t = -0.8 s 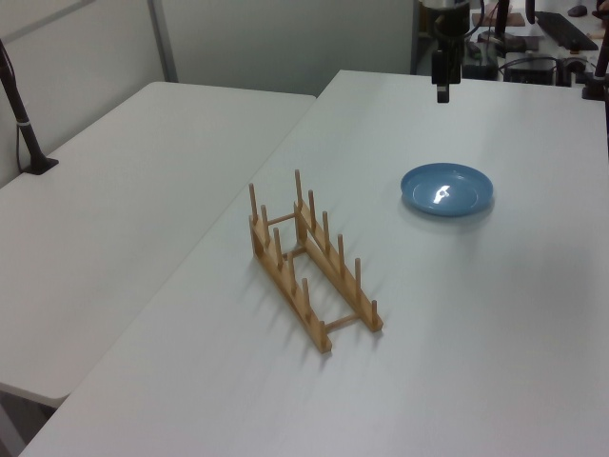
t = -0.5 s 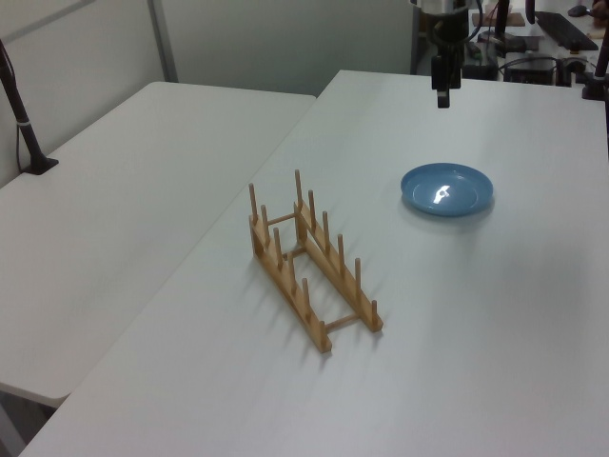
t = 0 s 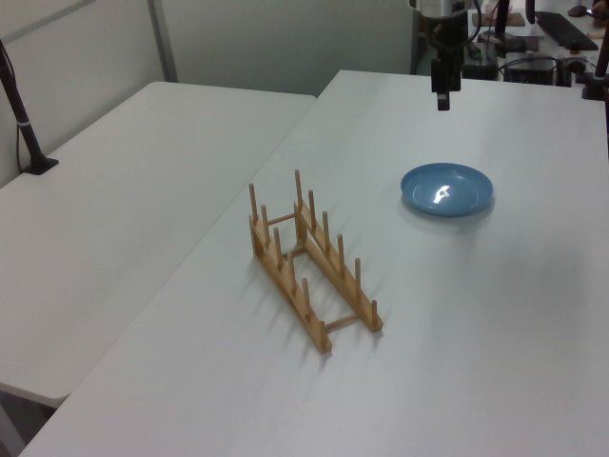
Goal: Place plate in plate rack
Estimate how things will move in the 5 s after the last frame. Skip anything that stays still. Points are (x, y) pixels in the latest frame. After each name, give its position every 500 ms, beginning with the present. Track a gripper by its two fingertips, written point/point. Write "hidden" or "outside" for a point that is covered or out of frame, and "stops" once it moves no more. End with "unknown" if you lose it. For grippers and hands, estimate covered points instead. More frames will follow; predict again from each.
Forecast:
blue plate: (447, 189) (447, 189) (447, 189) (447, 189) (447, 189) (447, 191) (446, 194) (442, 194) (430, 170) (395, 96) (335, 82)
black robot gripper: (443, 109)/(455, 90) (440, 121)/(453, 107) (434, 152)/(448, 140) (436, 165)/(446, 154) (441, 168)/(447, 159) (443, 171)/(447, 165) (445, 172)/(447, 167) (446, 172)/(448, 168) (436, 146)/(438, 141) (404, 67)/(407, 63) (359, 50)/(362, 46)

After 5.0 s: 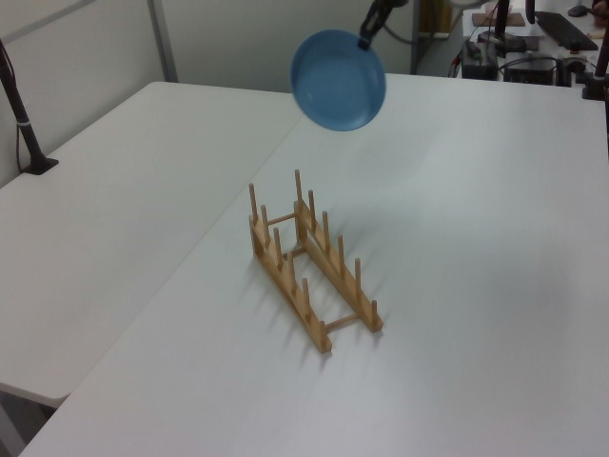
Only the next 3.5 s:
blue plate: (338, 80) (295, 110) (279, 129) (281, 150) (293, 171) (304, 190) (306, 201) (304, 204)
black robot gripper: (362, 48)/(364, 44) (324, 74)/(327, 71) (308, 88)/(312, 85) (305, 106)/(309, 102) (313, 126)/(315, 121) (321, 145)/(323, 140) (320, 168)/(329, 150) (345, 177)/(366, 154)

